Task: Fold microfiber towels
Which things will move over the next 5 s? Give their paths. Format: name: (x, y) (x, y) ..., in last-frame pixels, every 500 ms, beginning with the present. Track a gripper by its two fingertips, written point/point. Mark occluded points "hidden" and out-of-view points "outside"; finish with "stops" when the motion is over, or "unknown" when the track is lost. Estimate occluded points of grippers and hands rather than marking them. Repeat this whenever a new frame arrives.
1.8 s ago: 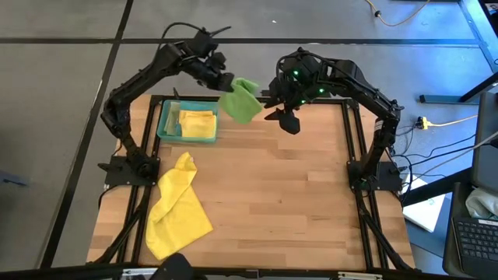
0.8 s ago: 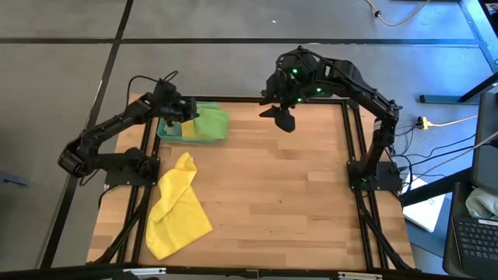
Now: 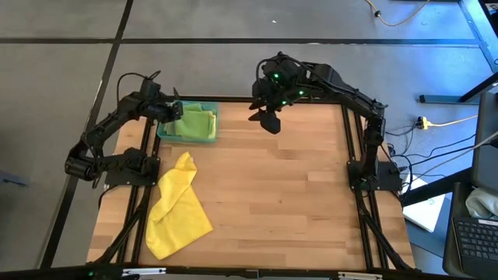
yellow microfiber towel: (177, 211) (177, 211) (177, 211) (177, 211) (177, 211) (177, 211) (177, 211) (177, 212) (193, 203) (213, 192) (216, 192)
robot's left gripper: (180, 118)/(180, 118) (176, 122)/(181, 121) (174, 112)/(179, 112) (183, 138)/(186, 142) (185, 166)/(186, 172) (183, 165)/(187, 173) (189, 172)/(192, 180) (187, 183)/(187, 183) (208, 175)/(208, 175) (210, 167)/(210, 167) (204, 181)/(204, 181)
robot's right gripper: (249, 120)/(250, 110) (247, 118)/(247, 108) (246, 118)/(247, 108) (258, 131)/(258, 122) (260, 135)/(259, 126) (259, 141)/(258, 131) (260, 144)/(258, 135) (262, 145)/(260, 135) (264, 148)/(261, 139) (244, 155)/(238, 145) (218, 168)/(210, 157)

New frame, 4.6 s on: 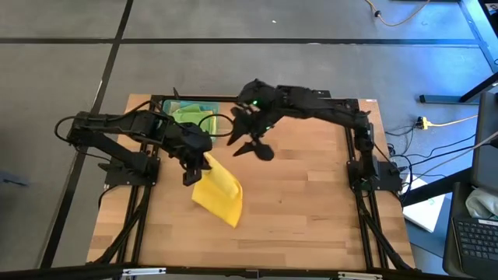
yellow microfiber towel: (217, 190) (215, 193) (214, 196) (213, 197) (214, 197) (215, 193) (214, 191) (216, 192) (215, 183) (219, 176) (231, 174)
robot's left gripper: (210, 168)/(210, 168) (204, 180)/(204, 180) (200, 183)/(200, 183) (196, 176)/(196, 176) (199, 178)/(199, 178) (201, 176)/(200, 176) (201, 176)/(201, 176) (202, 174)/(202, 174) (196, 170)/(196, 170) (195, 164)/(195, 164) (199, 165)/(199, 165)
robot's right gripper: (235, 156)/(229, 146) (214, 169)/(207, 158) (206, 171)/(198, 160) (207, 163)/(200, 153) (213, 155)/(206, 148) (215, 159)/(207, 153) (220, 146)/(212, 142) (217, 157)/(209, 152) (222, 157)/(222, 157) (231, 155)/(231, 155) (247, 153)/(247, 153)

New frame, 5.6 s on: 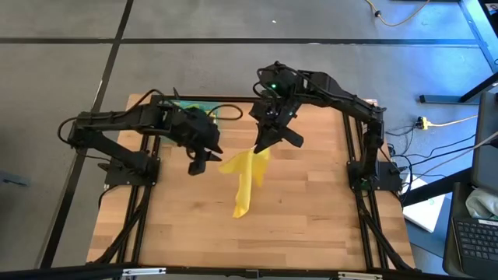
yellow microfiber towel: (247, 174) (254, 173) (253, 172) (253, 173) (254, 173) (254, 173) (252, 171) (244, 156) (238, 130) (244, 125) (249, 117)
robot's left gripper: (222, 154)/(221, 160) (223, 153)/(220, 162) (230, 148)/(227, 157) (233, 161)/(229, 170) (232, 162)/(229, 171) (233, 163)/(230, 170) (228, 167)/(228, 167) (218, 133)/(218, 133) (208, 107)/(208, 107) (205, 96)/(205, 96) (212, 90)/(212, 90)
robot's right gripper: (255, 154)/(254, 153) (257, 154)/(257, 154) (258, 154)/(258, 154) (259, 154)/(259, 154) (259, 154)/(259, 154) (259, 154)/(259, 154) (260, 154)/(260, 154) (266, 130)/(266, 130) (272, 109)/(272, 109) (274, 94)/(274, 94) (282, 82)/(282, 81)

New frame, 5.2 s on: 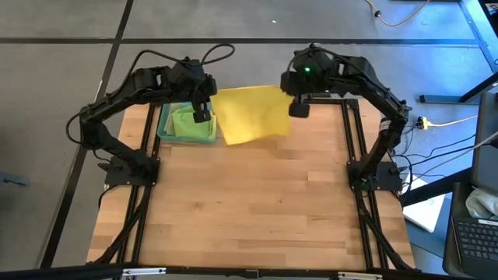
yellow microfiber towel: (251, 114) (253, 148) (254, 183) (255, 195) stops
robot's left gripper: (213, 91)/(213, 91) (217, 150)/(217, 150) (217, 203)/(217, 203) (225, 183)/(225, 183) (228, 180)/(228, 180) (230, 177)/(230, 177) (229, 170)/(230, 173) (225, 166)/(225, 170) (222, 174)/(222, 179) (219, 198)/(217, 202) (224, 213)/(221, 218)
robot's right gripper: (283, 85)/(283, 84) (286, 155)/(285, 154) (291, 219)/(291, 219) (288, 199)/(288, 199) (289, 193)/(289, 193) (285, 183)/(285, 182) (284, 178)/(283, 173) (290, 181)/(291, 172) (290, 189)/(293, 183) (274, 208)/(277, 199) (277, 225)/(279, 216)

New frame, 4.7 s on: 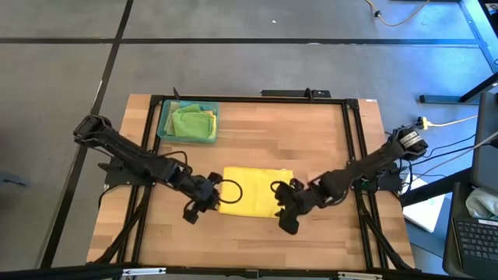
yellow microfiber towel: (257, 192) (257, 192) (257, 192) (257, 192) (256, 193) (255, 195) (257, 195) (262, 193) (267, 192) stops
robot's left gripper: (219, 205)/(217, 209) (220, 212)/(216, 220) (221, 210)/(217, 220) (222, 210)/(218, 219) (223, 207)/(221, 217) (223, 217)/(221, 224) (224, 224)/(224, 224) (238, 213)/(238, 213) (242, 213)/(242, 213) (243, 214)/(243, 214) (239, 203)/(239, 206)
robot's right gripper: (275, 215)/(278, 205) (280, 229)/(282, 220) (281, 230)/(282, 221) (279, 229)/(281, 220) (272, 222)/(275, 213) (272, 222)/(274, 213) (264, 222)/(265, 213) (254, 223)/(256, 213) (244, 219)/(247, 207) (243, 218)/(244, 212) (245, 217)/(245, 217)

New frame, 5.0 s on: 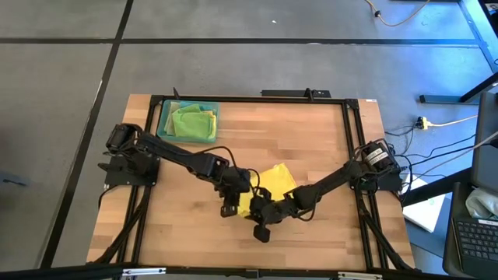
yellow microfiber towel: (268, 191) (265, 191) (265, 190) (266, 188) (265, 187) (265, 187) (266, 188) (264, 189) (261, 190) (258, 175) (247, 145)
robot's left gripper: (239, 203)/(239, 206) (231, 203)/(230, 207) (240, 204)/(237, 214) (236, 205)/(235, 215) (233, 195)/(234, 206) (234, 198)/(234, 208) (238, 195)/(239, 205) (238, 193)/(239, 202) (236, 199)/(236, 199) (234, 158)/(234, 158) (226, 144)/(226, 144)
robot's right gripper: (245, 217)/(245, 217) (249, 214)/(249, 214) (253, 210)/(253, 209) (252, 206)/(252, 205) (253, 205)/(253, 205) (253, 205)/(253, 205) (253, 205)/(253, 205) (255, 202)/(255, 201) (257, 192)/(258, 192) (260, 169)/(260, 169) (252, 152)/(253, 152)

